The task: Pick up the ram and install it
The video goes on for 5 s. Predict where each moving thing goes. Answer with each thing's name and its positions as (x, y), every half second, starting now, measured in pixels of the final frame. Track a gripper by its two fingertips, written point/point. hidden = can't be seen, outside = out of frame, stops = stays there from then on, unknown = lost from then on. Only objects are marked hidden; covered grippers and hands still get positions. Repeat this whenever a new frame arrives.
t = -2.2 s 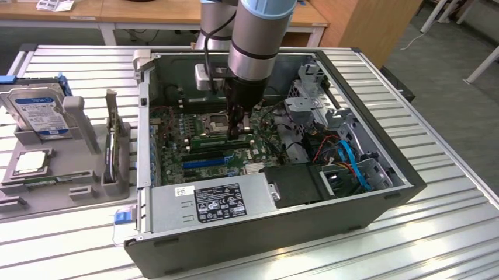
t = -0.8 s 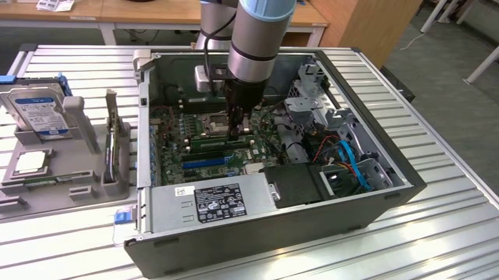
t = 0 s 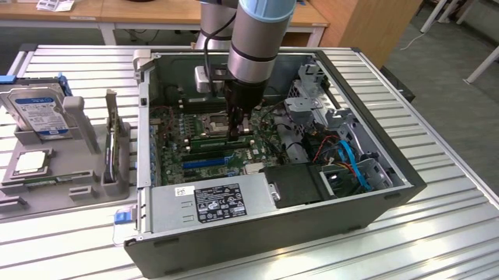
gripper: (231, 140)/(231, 140) (231, 139)/(231, 140) (230, 136)/(232, 143) (230, 136)/(232, 144) (230, 136)/(232, 143) (230, 134)/(232, 142) (230, 132)/(232, 140) (231, 130)/(233, 137) (231, 128)/(233, 135) stops

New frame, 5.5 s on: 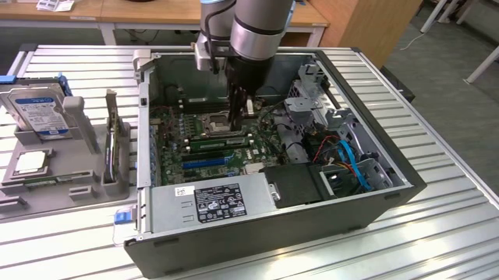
gripper: (232, 122)/(234, 130) (232, 120)/(234, 128) (233, 118)/(235, 125) (233, 115)/(235, 123) (233, 112)/(236, 120) (234, 110)/(236, 118) stops

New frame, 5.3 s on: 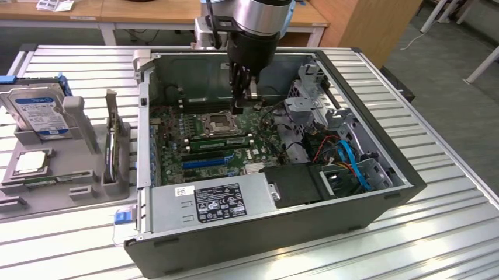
gripper: (235, 111)/(236, 114) (235, 112)/(235, 112) (235, 112)/(235, 112) (236, 112)/(237, 112) (239, 112)/(239, 112) (243, 112)/(243, 112) (246, 111)/(246, 111) (249, 111)/(249, 111) (252, 111)/(252, 111) stops

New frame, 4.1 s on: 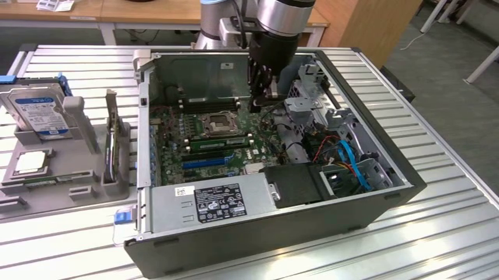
gripper: (253, 111)/(253, 111) (253, 111)/(253, 111) (253, 112)/(253, 112) (253, 113)/(253, 113) (253, 114)/(253, 114) (253, 115)/(253, 115) (252, 117)/(252, 117) (252, 118)/(252, 118) (251, 120)/(252, 120) stops

